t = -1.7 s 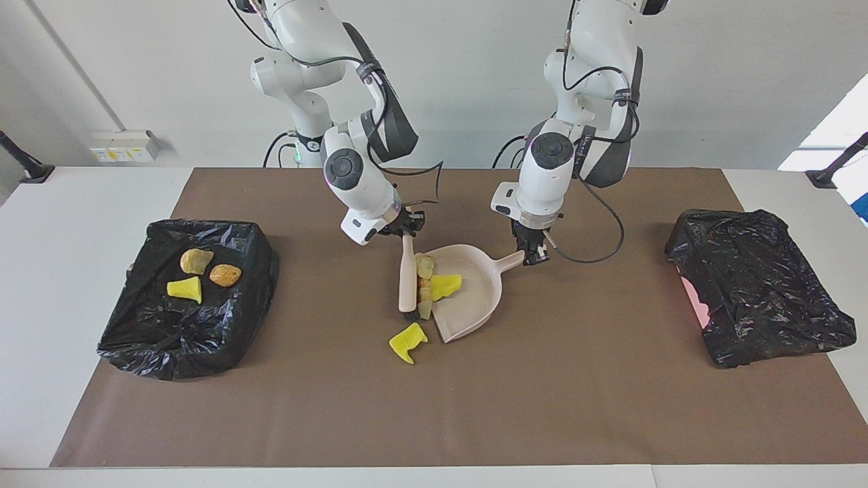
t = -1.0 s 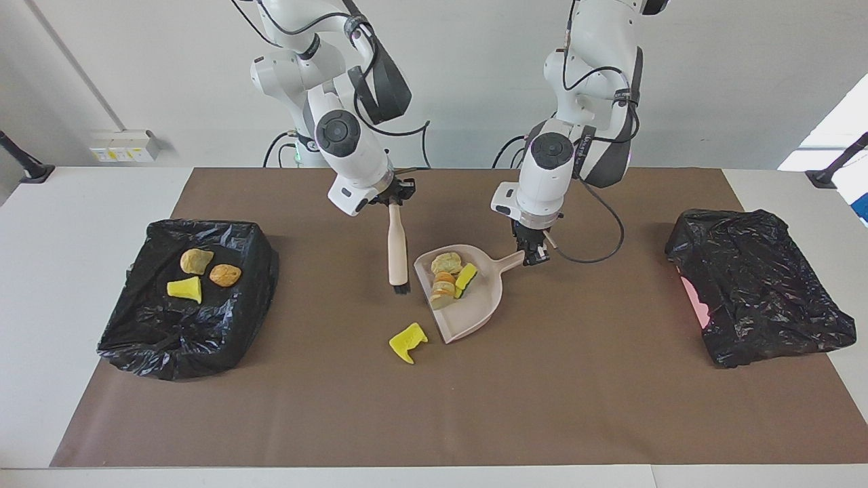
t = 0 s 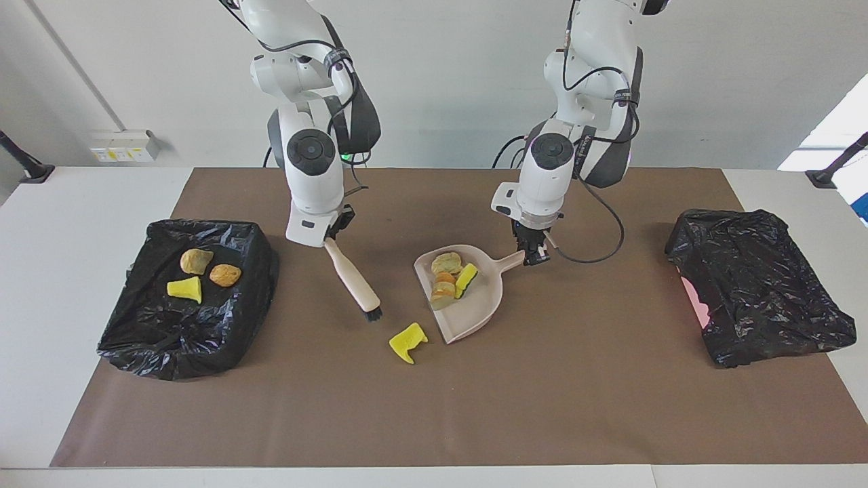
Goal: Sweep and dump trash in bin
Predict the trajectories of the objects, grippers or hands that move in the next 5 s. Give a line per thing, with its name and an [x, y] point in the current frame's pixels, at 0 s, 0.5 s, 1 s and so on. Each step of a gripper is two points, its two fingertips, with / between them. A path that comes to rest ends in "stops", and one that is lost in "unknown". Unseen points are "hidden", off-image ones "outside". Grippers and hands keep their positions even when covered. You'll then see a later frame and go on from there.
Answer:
beige hand brush: [353, 279] [360, 308] [367, 337] [396, 327] [420, 294] [430, 265] [412, 246] [421, 222] [430, 206] stops
pale pink dustpan: [464, 289] [464, 289] [464, 289] [464, 289] [464, 289] [465, 289] [467, 291] [511, 285] [622, 270] [756, 252] [815, 236]
notched yellow scrap: [407, 342] [407, 342] [407, 342] [424, 329] [453, 308] [466, 297] [469, 308] [508, 305] [622, 288] [770, 267] [836, 250]
yellow-green sponge piece: [465, 278] [465, 278] [465, 278] [466, 277] [468, 272] [472, 263] [476, 267] [522, 263] [632, 247] [757, 225] [814, 208]
long croissant piece: [442, 289] [442, 289] [442, 289] [443, 288] [447, 283] [452, 275] [450, 282] [491, 277] [598, 261] [728, 247] [791, 236]
rounded pastry piece: [446, 263] [446, 263] [446, 263] [446, 263] [447, 262] [449, 260] [451, 264] [494, 257] [600, 241] [722, 226] [777, 214]
robot's left gripper: [521, 253]/[527, 263] [521, 253]/[528, 263] [522, 253]/[528, 263] [522, 253]/[528, 263] [522, 253]/[528, 263] [522, 253]/[528, 264] [525, 254]/[531, 264] [570, 255]/[576, 266] [687, 237]/[695, 248] [823, 193]/[839, 201] outside
robot's right gripper: [321, 243]/[331, 238] [335, 289]/[344, 283] [332, 307]/[342, 300] [360, 294]/[369, 288] [394, 257]/[403, 252] [401, 223]/[410, 219] [398, 202]/[408, 201] [419, 179]/[429, 179] [428, 165]/[437, 165] [435, 171]/[444, 171] [432, 174]/[441, 174]

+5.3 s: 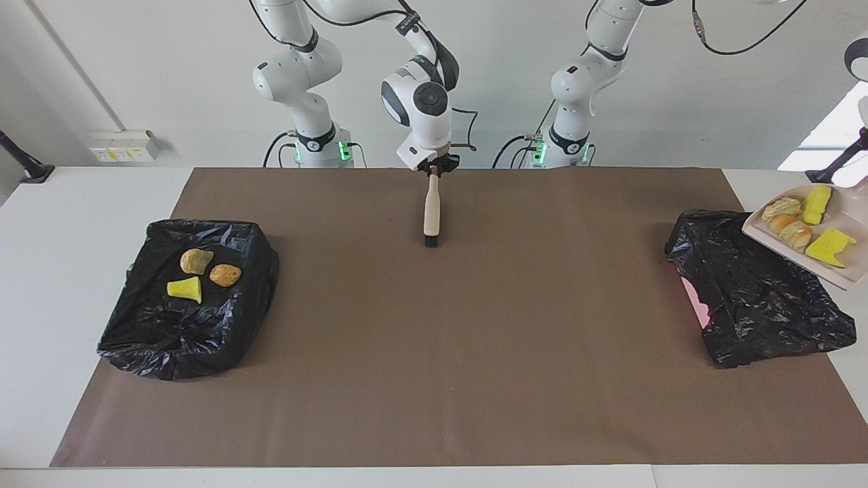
pale pink dustpan: [818, 232] [827, 238] [825, 235] [821, 234] [812, 239] [794, 248] [744, 270] [659, 299] [558, 319] [469, 325] [434, 342]
notched yellow scrap: [830, 247] [823, 256] [803, 268] [777, 272] [741, 260] [735, 274] hidden [735, 274] stops
yellow-green sponge piece: [816, 203] [792, 224] [776, 240] [767, 261] [774, 287] [774, 289] hidden [774, 289] stops
long croissant piece: [792, 232] [767, 256] [755, 261] [745, 265] [741, 264] [742, 260] hidden [742, 260] stops
rounded pastry piece: [781, 210] [759, 227] [737, 228] [718, 232] [713, 240] [713, 240] hidden [713, 240] stops
robot's left gripper: outside outside outside outside outside [864, 174]/outside [791, 194]/[809, 201] [678, 222]/[694, 228] [563, 244]/[578, 247] [469, 254]/[483, 255] [432, 274]/[445, 275]
robot's right gripper: [430, 175]/[439, 175] [420, 178]/[451, 178] [399, 199]/[434, 200] [372, 212]/[410, 215] [321, 195]/[365, 199] [307, 176]/[352, 181] [266, 164]/[313, 170] [205, 165]/[254, 167] [192, 160]/[240, 163] [176, 159]/[223, 163] [173, 163]/[223, 163]

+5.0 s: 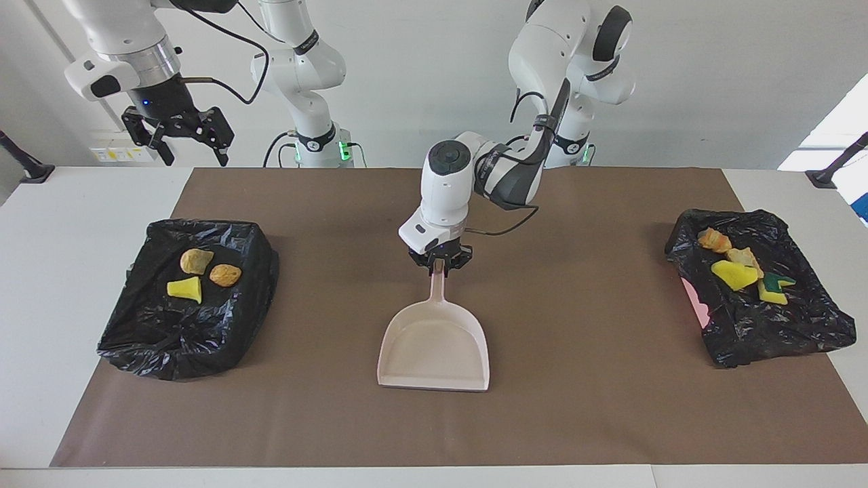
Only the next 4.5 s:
robot's left gripper: [433, 273]/[446, 274] [424, 276]/[450, 278] [464, 265]/[504, 266] [586, 245]/[631, 251] [682, 198]/[732, 205] [693, 146]/[745, 154] [688, 129]/[739, 137] [685, 131]/[735, 136] [689, 134]/[740, 139] [690, 136]/[741, 140]
robot's right gripper: [173, 163]/[223, 163] [174, 161]/[224, 162] [178, 147]/[228, 148] [189, 143]/[238, 142] stops

